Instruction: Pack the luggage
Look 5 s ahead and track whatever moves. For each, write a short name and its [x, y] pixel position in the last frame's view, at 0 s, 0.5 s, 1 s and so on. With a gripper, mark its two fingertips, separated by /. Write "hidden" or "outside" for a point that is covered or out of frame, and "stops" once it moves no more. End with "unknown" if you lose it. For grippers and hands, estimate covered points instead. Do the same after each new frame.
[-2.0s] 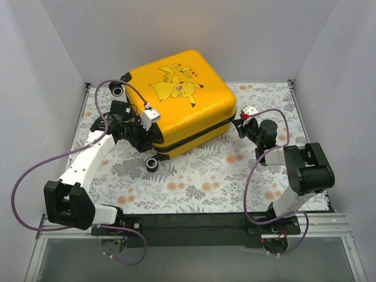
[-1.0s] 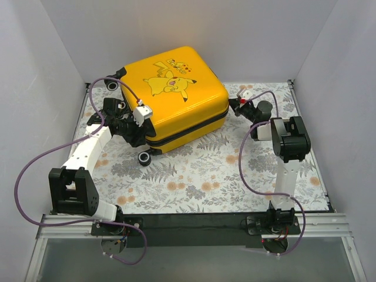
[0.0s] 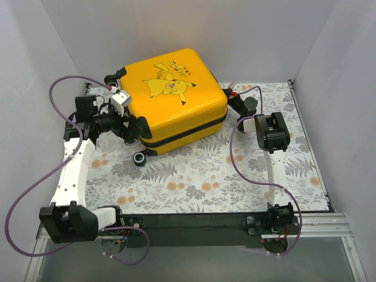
yellow Pikachu suitcase: [172, 102] [171, 103] [170, 104] [178, 109] [184, 116] [182, 118] stops
robot's left gripper: [130, 119]/[143, 131] [96, 93]/[110, 91] [115, 97]/[126, 96] [135, 104]/[144, 106] [145, 105]/[152, 109] [130, 90]/[146, 91] [106, 87]/[126, 78] [101, 108]/[115, 93] [110, 109]/[120, 92] [115, 105]/[121, 95] [116, 106]/[121, 97]
robot's right gripper: [215, 89]/[215, 89] [215, 91]/[215, 91] [214, 94]/[214, 94] [224, 117]/[224, 117] [228, 134]/[228, 134] [222, 144]/[222, 144] [215, 150]/[215, 150] [215, 150]/[215, 150] [215, 150]/[215, 150] [215, 149]/[215, 149] [217, 147]/[217, 147]

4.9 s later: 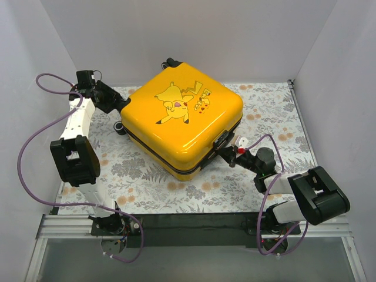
yellow Pikachu suitcase: [181, 120] [181, 120] [180, 113] [181, 109] [181, 108] [182, 112] [182, 122] [180, 123] [181, 133] stops
robot's left gripper: [116, 106]/[121, 97] [114, 105]/[119, 97] [116, 94]/[122, 87] [120, 85]/[128, 79] [122, 84]/[131, 79] [133, 76]/[142, 73] [143, 75]/[150, 72] [143, 74]/[151, 72] [155, 77]/[166, 74] [120, 80]/[133, 74] [110, 125]/[126, 126]
robot's right gripper: [215, 149]/[215, 149] [232, 134]/[232, 134] [241, 116]/[241, 116] [235, 102]/[235, 102] [229, 100]/[229, 100] [230, 120]/[230, 120] [225, 141]/[225, 141] [225, 143]/[225, 143] [233, 140]/[240, 128] [258, 128]/[273, 116] [257, 145]/[275, 137]

